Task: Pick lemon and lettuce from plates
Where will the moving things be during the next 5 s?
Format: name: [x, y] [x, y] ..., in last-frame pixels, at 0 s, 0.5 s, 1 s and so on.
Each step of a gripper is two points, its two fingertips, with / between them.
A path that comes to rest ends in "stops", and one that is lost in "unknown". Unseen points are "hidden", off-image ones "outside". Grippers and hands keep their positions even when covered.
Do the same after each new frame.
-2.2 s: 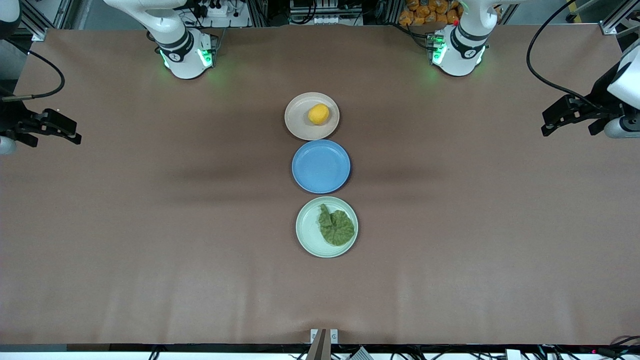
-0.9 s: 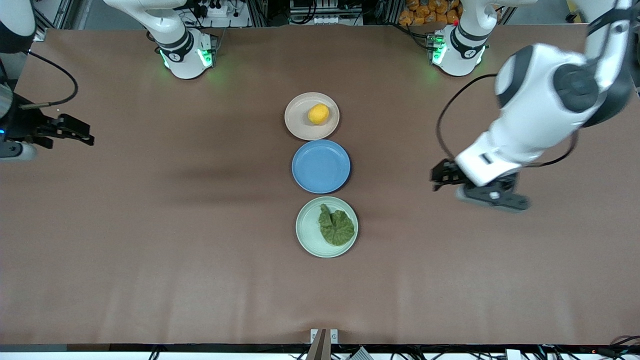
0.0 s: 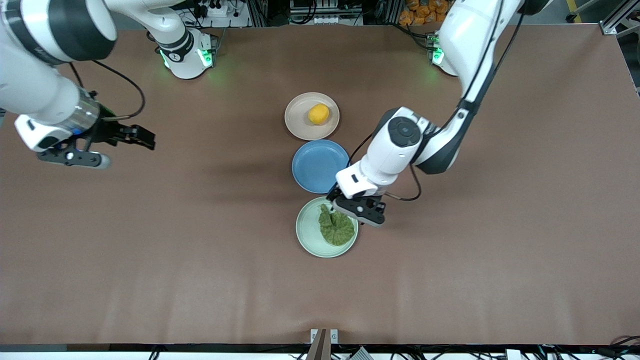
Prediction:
yellow lemon: [318, 114] [318, 114] [318, 114] [318, 114] [318, 114] [318, 114] [318, 114] [318, 114] [317, 114] [315, 115] [303, 126]
green lettuce leaf: [336, 226] [336, 226] [336, 226] [336, 229] [337, 233] [344, 238] [350, 238] [370, 238] [418, 238] [465, 237] [473, 241]
robot's left gripper: [333, 210]/[361, 222] [319, 214]/[344, 227] [321, 216]/[345, 228] [325, 219]/[346, 229] [332, 227]/[336, 229] [346, 235]/[347, 235] [349, 232]/[350, 233] [364, 226]/[364, 226] [417, 223]/[419, 223] [480, 228]/[482, 228] [474, 232]/[475, 232]
robot's right gripper: [119, 142]/[153, 146] [172, 135]/[203, 143] [205, 131]/[233, 142] [235, 126]/[260, 140] [258, 123]/[281, 139] [280, 118]/[300, 135] [302, 113]/[321, 129] [304, 111]/[322, 126] [307, 105]/[324, 120] [312, 108]/[324, 119] [303, 121]/[316, 132]

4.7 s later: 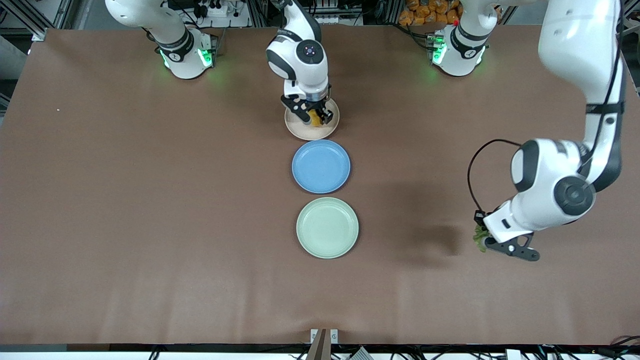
yellow lemon: [315, 116] [293, 133] [252, 150] [212, 166] [182, 182] [166, 198] [150, 213] stops
green lettuce leaf: [483, 237] [466, 243] [462, 239] [459, 234] stops
robot's left gripper: [485, 228]/[486, 228] [468, 235]/[472, 236] [467, 238]/[492, 245] [481, 240]/[513, 248] [514, 230]/[551, 238] [540, 212]/[580, 216] [550, 180]/[591, 183] [556, 163]/[599, 166] [557, 160]/[601, 163] [560, 155]/[604, 158] [561, 147]/[606, 150]
robot's right gripper: [311, 111]/[323, 122] [290, 128]/[304, 138] [247, 147]/[264, 156] [207, 164]/[225, 170] [158, 182]/[178, 183] [135, 203]/[155, 200] [133, 215]/[153, 211] [128, 220]/[154, 215] [127, 224]/[153, 218] [100, 212]/[129, 205] [66, 184]/[101, 178]

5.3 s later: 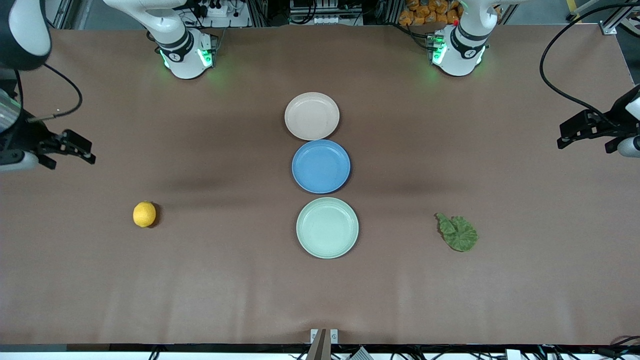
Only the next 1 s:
robot's right gripper: [56, 167]/[93, 162] [41, 142]/[78, 142] [33, 137]/[73, 137]

